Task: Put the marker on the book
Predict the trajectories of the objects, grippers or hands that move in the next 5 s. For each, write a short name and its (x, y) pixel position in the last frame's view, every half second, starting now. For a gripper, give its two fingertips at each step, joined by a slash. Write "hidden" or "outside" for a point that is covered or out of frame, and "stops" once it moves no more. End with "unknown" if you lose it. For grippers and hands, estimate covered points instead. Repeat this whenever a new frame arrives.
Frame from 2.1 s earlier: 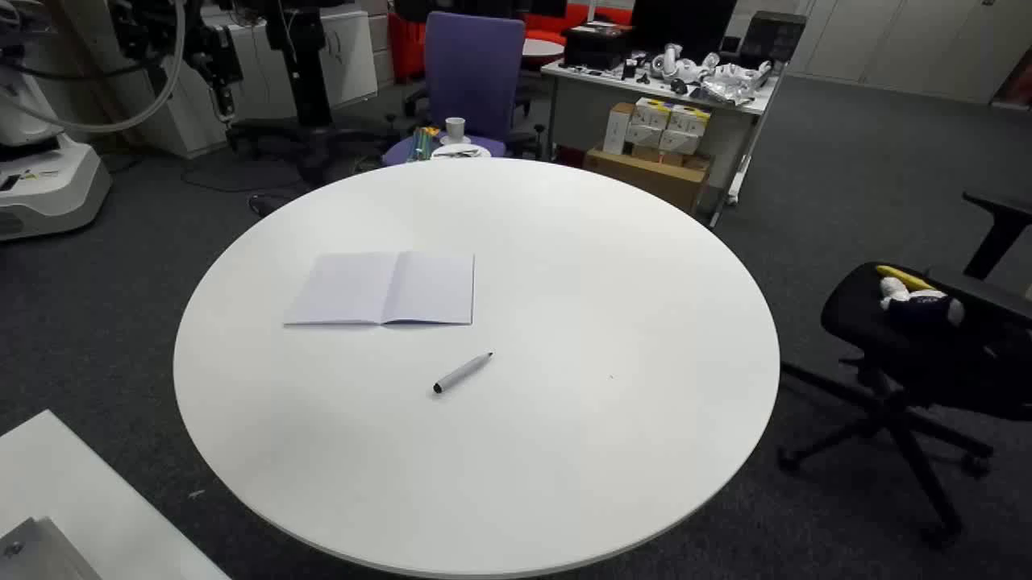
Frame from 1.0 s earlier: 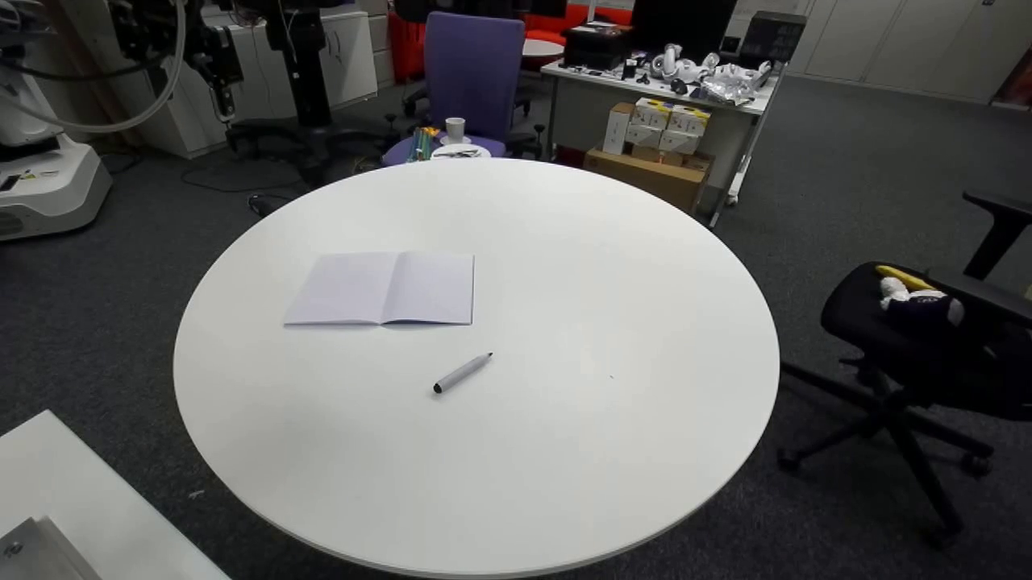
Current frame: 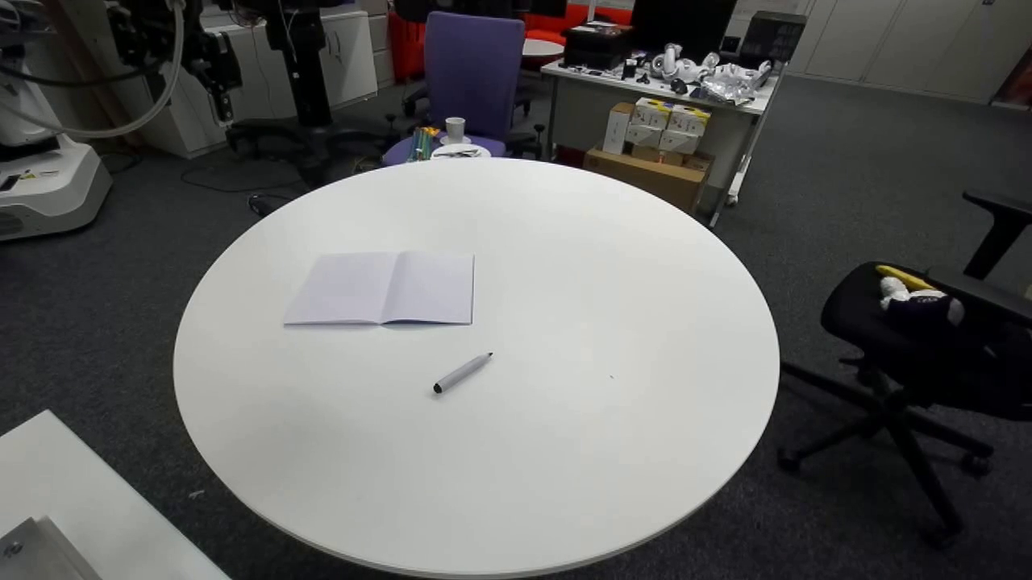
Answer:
gripper: (226, 124)/(168, 107) (218, 123)/(159, 106) (224, 121)/(166, 103) (276, 130)/(225, 108) (339, 143)/(293, 117) (378, 146)/(336, 118) (381, 159)/(341, 131) (439, 206)/(409, 179) (478, 253)/(448, 232) (486, 290)/(456, 268) (488, 298)/(457, 276)

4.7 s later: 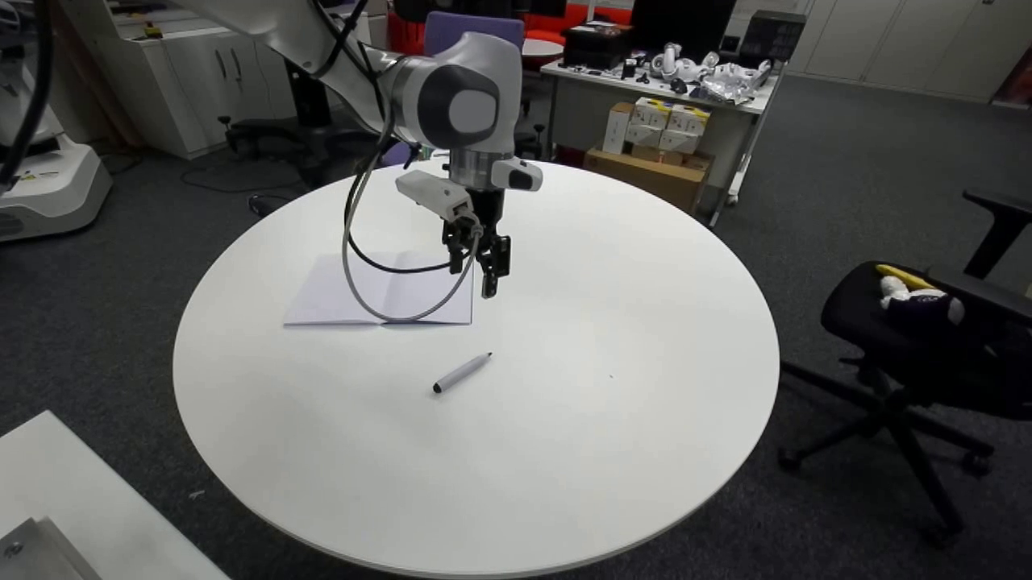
gripper: (488, 298)/(457, 276) (488, 302)/(457, 280) (485, 336)/(455, 313) (482, 354)/(450, 332) (480, 370)/(448, 346) (479, 381)/(447, 356) (484, 387)/(450, 361) (483, 387)/(448, 360) (476, 383)/(448, 362) (468, 374)/(457, 366) (468, 373)/(458, 365)

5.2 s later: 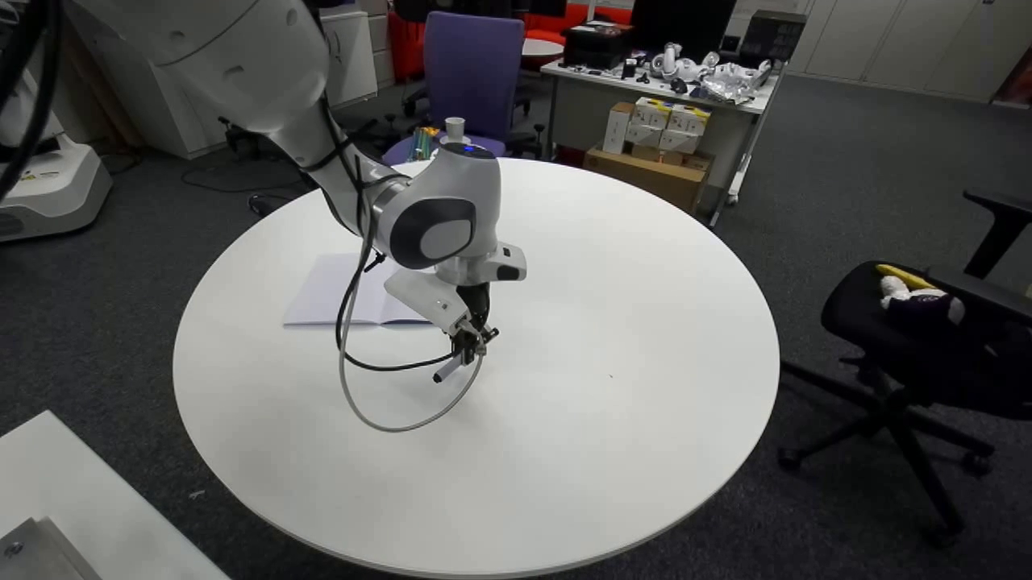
grey marker with black ends: (461, 359) (445, 327) (427, 294) (412, 264) (406, 257) (401, 249) (396, 246) (394, 255) (393, 264) (393, 271) (393, 276)
gripper: (468, 365)/(457, 358) (455, 328)/(442, 324) (437, 298)/(423, 296) (423, 256)/(409, 257) (420, 234)/(407, 235) (412, 239)/(398, 240) (406, 249)/(392, 250) (399, 261)/(385, 261) (399, 271)/(385, 271) (400, 273)/(386, 273) (402, 281)/(389, 280)

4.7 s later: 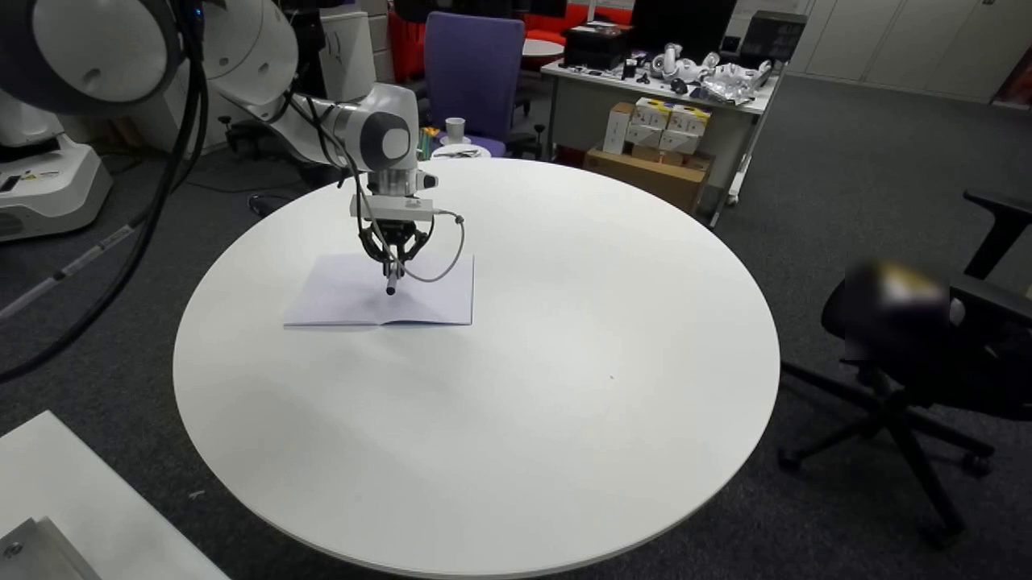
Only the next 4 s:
gripper: (401, 277)/(388, 277) (401, 281)/(388, 281) (399, 280)/(387, 279) (406, 279)/(379, 276) (416, 266)/(375, 261) (414, 261)/(374, 256) (396, 267)/(354, 263) (380, 273)/(334, 264) (372, 277)/(326, 266)

